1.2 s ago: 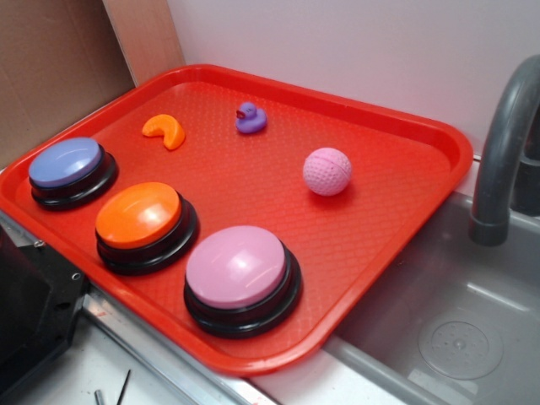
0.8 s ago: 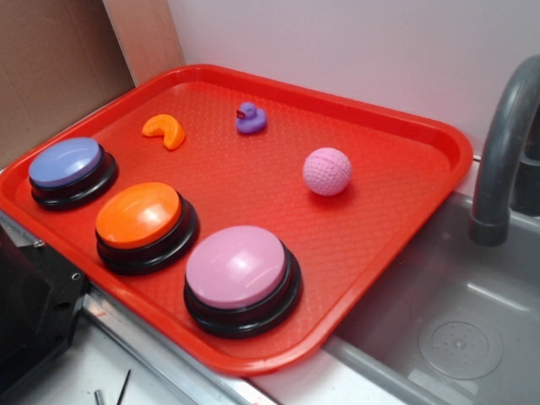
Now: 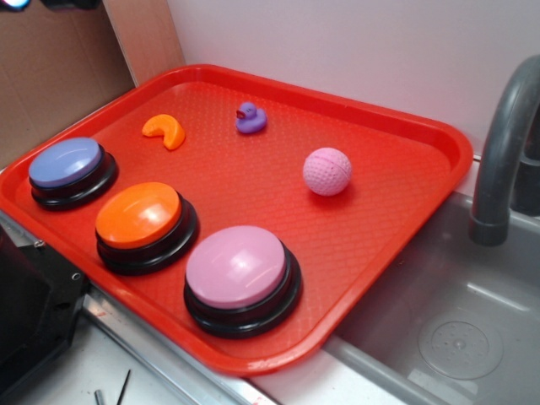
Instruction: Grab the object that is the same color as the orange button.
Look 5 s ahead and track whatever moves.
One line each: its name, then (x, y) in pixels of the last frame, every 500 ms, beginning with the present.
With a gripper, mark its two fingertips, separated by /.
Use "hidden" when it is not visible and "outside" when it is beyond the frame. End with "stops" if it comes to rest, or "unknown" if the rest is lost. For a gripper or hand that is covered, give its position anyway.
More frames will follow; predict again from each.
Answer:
orange toy fruit slice: (165, 131) (165, 131) (165, 131) (165, 131) (165, 131) (172, 127) (178, 127) (183, 128) (181, 109) (165, 60) (148, 33)
robot's right gripper: (22, 6)/(82, 2) (92, 60)/(163, 35) (149, 97)/(207, 69) (148, 122)/(201, 97) (155, 132)/(203, 110) (156, 140)/(200, 118) (172, 137)/(196, 122) (174, 138)/(199, 124) (180, 115)/(207, 103) (162, 65)/(195, 51) (132, 34)/(167, 19)

